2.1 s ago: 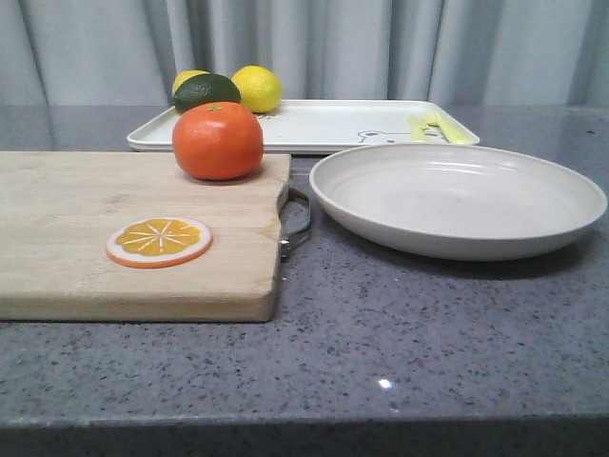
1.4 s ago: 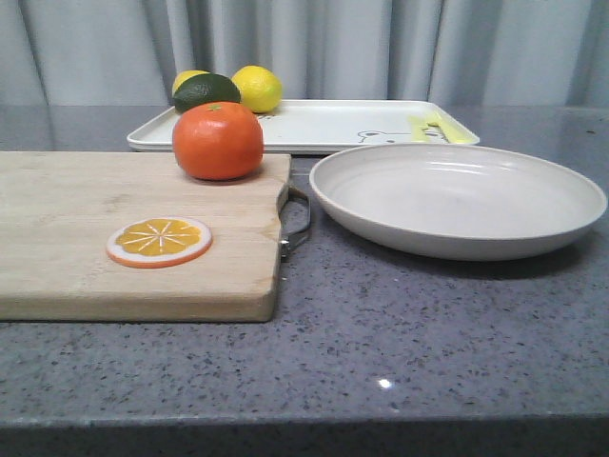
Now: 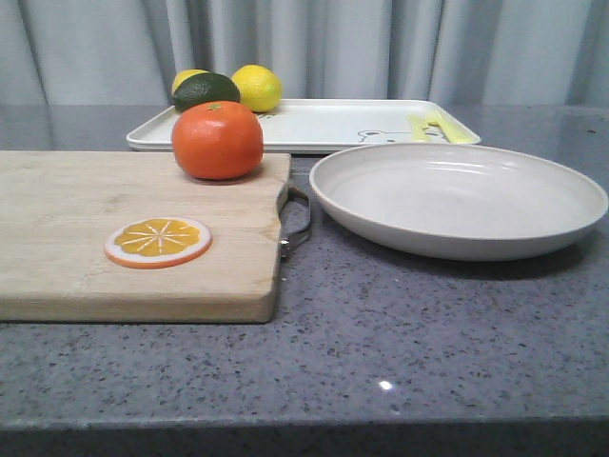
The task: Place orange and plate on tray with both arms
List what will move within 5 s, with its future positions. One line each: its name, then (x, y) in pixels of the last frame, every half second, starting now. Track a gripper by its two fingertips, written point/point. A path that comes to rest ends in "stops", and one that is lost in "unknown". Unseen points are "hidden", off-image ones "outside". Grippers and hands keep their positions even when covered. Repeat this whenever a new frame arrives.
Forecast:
whole orange: (218, 141) (218, 141) (218, 141) (218, 141) (218, 141) (218, 141) (218, 141) (218, 141) (217, 141) (216, 141) (308, 143)
robot's left gripper: outside outside outside outside outside outside (18, 0)/outside (174, 77)/(232, 69) (194, 124)/(252, 117) (197, 136)/(249, 130) (252, 101)/(306, 93)

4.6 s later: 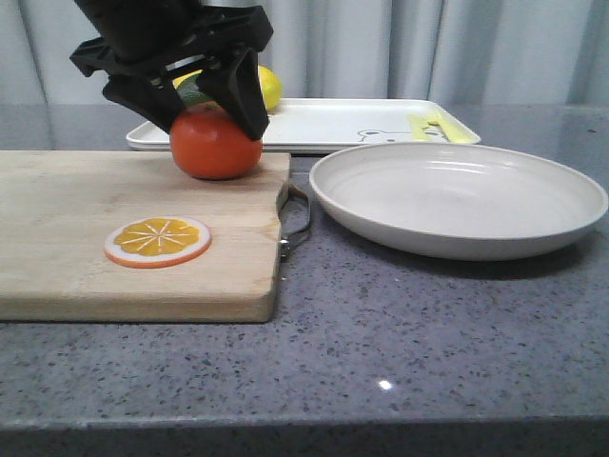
whole orange: (216, 141) (331, 144) (427, 150) (439, 165) (439, 173) stops
robot's left gripper: (198, 136)/(249, 130) (280, 82)/(336, 72) (410, 145)/(476, 145) (415, 150)/(484, 150) (413, 145)/(491, 145) (425, 75)/(496, 67) (384, 12)/(397, 9) outside outside outside outside
robot's right gripper: outside outside outside outside outside outside outside outside outside outside (574, 147)/outside

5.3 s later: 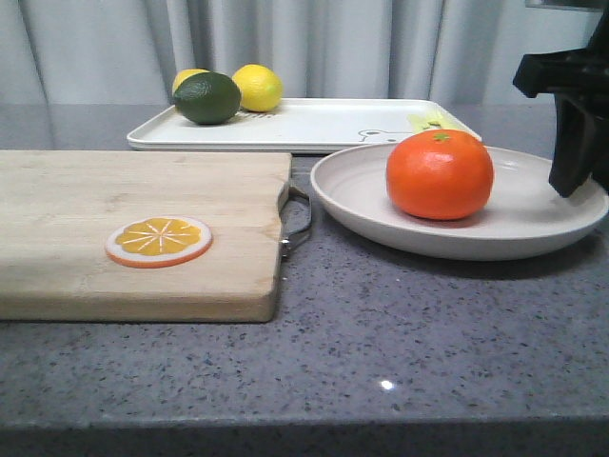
whole orange: (439, 175) (439, 176) (442, 185) (391, 116) (337, 55) (303, 65) (297, 87) (288, 96) (283, 104) (278, 108) (275, 109)
round white plate: (459, 200) (460, 204) (465, 211) (410, 139) (352, 75) (315, 80) (309, 100) (306, 114) stops
robot's right gripper: (559, 179)/(596, 181) (571, 180)/(580, 181) (573, 176)/(577, 176) (528, 74)/(532, 75) (447, 54)/(450, 55) (396, 71)/(399, 73) (387, 93)/(390, 94) (384, 98)/(390, 100) (390, 79)/(401, 83) (426, 37)/(426, 37) outside

